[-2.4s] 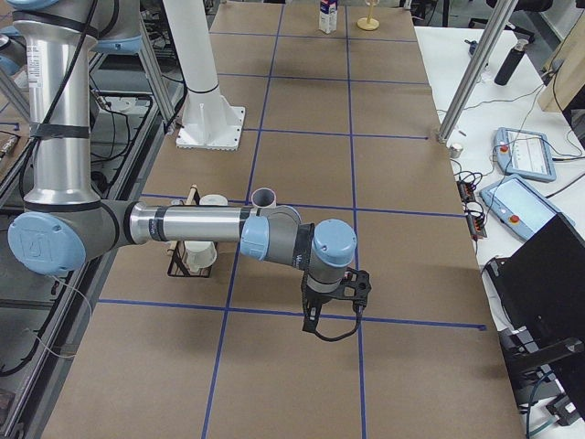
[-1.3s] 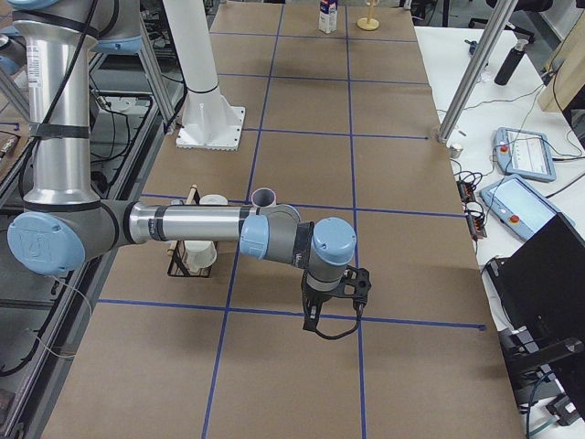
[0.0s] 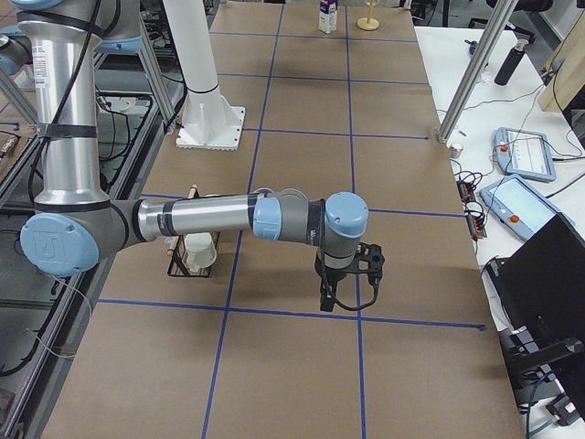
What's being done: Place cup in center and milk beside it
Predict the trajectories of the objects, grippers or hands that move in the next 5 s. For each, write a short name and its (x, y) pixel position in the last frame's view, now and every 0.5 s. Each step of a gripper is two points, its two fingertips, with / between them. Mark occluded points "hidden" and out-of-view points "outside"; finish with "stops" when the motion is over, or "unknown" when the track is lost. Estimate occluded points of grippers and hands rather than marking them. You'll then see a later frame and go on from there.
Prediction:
white cup: (264, 207) (264, 207) (264, 207) (264, 207) (264, 207) (264, 207) (264, 207) (264, 207) (273, 200) (292, 183) (311, 167)
robot's right gripper: (326, 275)/(324, 308) (348, 239)/(354, 268) (341, 208)/(351, 234) (313, 185)/(320, 210) (287, 199)/(288, 224) (280, 198)/(276, 222) (272, 192)/(267, 214) (264, 198)/(259, 220) (260, 201)/(257, 218) (264, 207)/(263, 208) (290, 186)/(290, 187)

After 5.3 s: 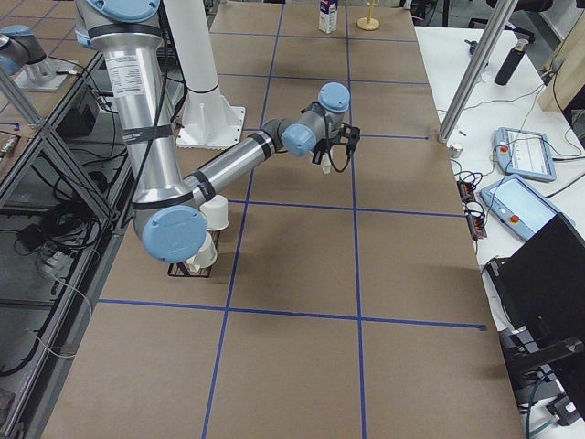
white cup: (324, 156) (337, 134) (346, 119) (345, 124) (343, 129) stops
robot's left gripper: outside outside outside outside/(330, 1) outside/(330, 1) outside outside outside outside outside outside
robot's right gripper: (317, 160)/(317, 161) (340, 130)/(340, 131) (343, 121)/(343, 122) (343, 125)/(343, 126) (342, 126)/(342, 129) (356, 108)/(354, 123) (366, 107)/(363, 125) (364, 119)/(362, 138) stops

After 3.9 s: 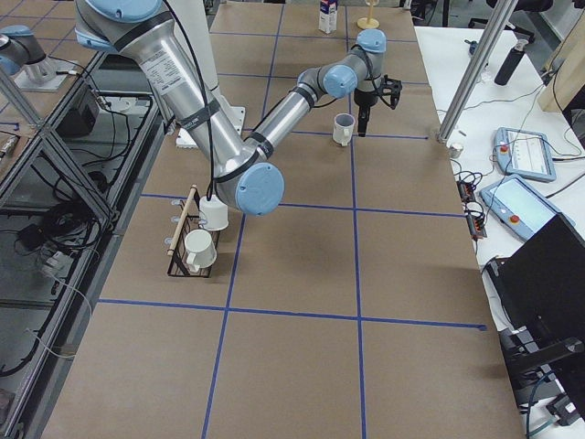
blue and white milk carton: (328, 16) (328, 16) (328, 16) (328, 15) (328, 15) (327, 15) (333, 12) (343, 17) (355, 29) (366, 41) (356, 66)
robot's left gripper: outside outside outside outside/(330, 1) outside/(325, 4) (320, 1)/(324, 4) outside outside (361, 3)/(363, 6) (364, 29)/(364, 34) (355, 60)/(356, 65)
robot's right gripper: (364, 118)/(362, 136) (364, 118)/(362, 136) (364, 119)/(361, 138) (363, 121)/(360, 139) (362, 120)/(360, 138) (361, 119)/(358, 137) (359, 119)/(356, 137) (358, 123)/(354, 142) (357, 133)/(353, 152) (359, 144)/(356, 163) (359, 150)/(356, 170)

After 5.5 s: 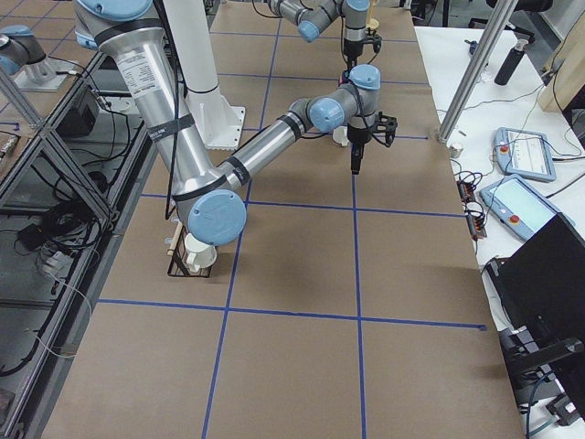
blue and white milk carton: (347, 90) (346, 97) (345, 102) stops
robot's left gripper: (346, 79)/(347, 84) (345, 91)/(345, 96) (344, 91)/(345, 96) (345, 81)/(346, 92) (345, 58)/(347, 68) (349, 17)/(349, 27) outside outside outside/(336, 1) stops
robot's right gripper: (358, 154)/(356, 173) (358, 156)/(355, 175) (358, 157)/(355, 176) (358, 157)/(355, 176) (359, 167)/(356, 186) (366, 191)/(367, 212) (363, 235)/(362, 262) (347, 261)/(346, 291) (340, 265)/(336, 296) stops

